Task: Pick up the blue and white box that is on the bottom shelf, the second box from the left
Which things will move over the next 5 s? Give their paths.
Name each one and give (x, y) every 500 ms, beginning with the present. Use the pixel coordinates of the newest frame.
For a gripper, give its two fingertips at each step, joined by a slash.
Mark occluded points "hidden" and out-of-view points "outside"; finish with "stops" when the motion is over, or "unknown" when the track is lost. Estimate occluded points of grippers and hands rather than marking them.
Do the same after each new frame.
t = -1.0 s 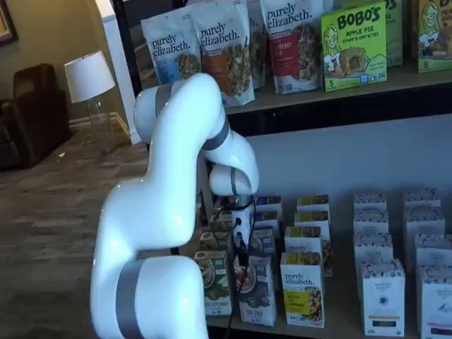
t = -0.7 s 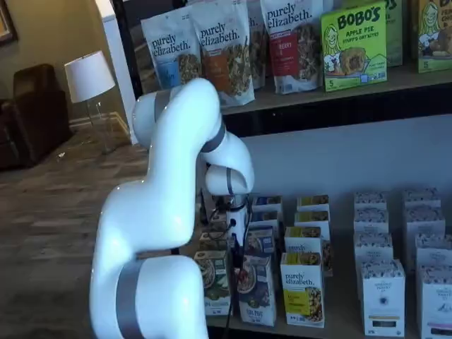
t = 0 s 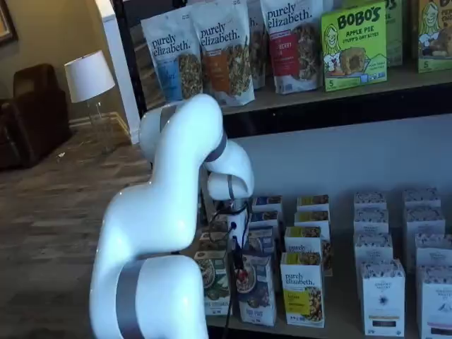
blue and white box: (256, 290) (256, 290) (256, 290) (256, 290) (256, 290) (256, 290) (255, 291) (255, 291) (252, 294) (248, 295) (243, 294)
gripper: (240, 265)/(245, 247) (242, 267)/(247, 249) (242, 271)/(248, 253) (243, 275)/(249, 257) (243, 278)/(249, 260) (244, 277)/(248, 262) (244, 277)/(248, 263) (244, 277)/(247, 267) (241, 278)/(245, 268) (239, 277)/(242, 266) (232, 276)/(236, 265)

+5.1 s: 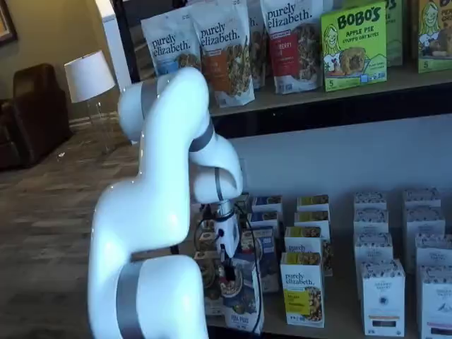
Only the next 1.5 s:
blue and white box: (242, 294) (238, 293) (231, 288) (224, 281)
gripper: (231, 275)/(235, 265) (227, 276)/(231, 264) (217, 269)/(222, 257) (208, 261)/(213, 249)

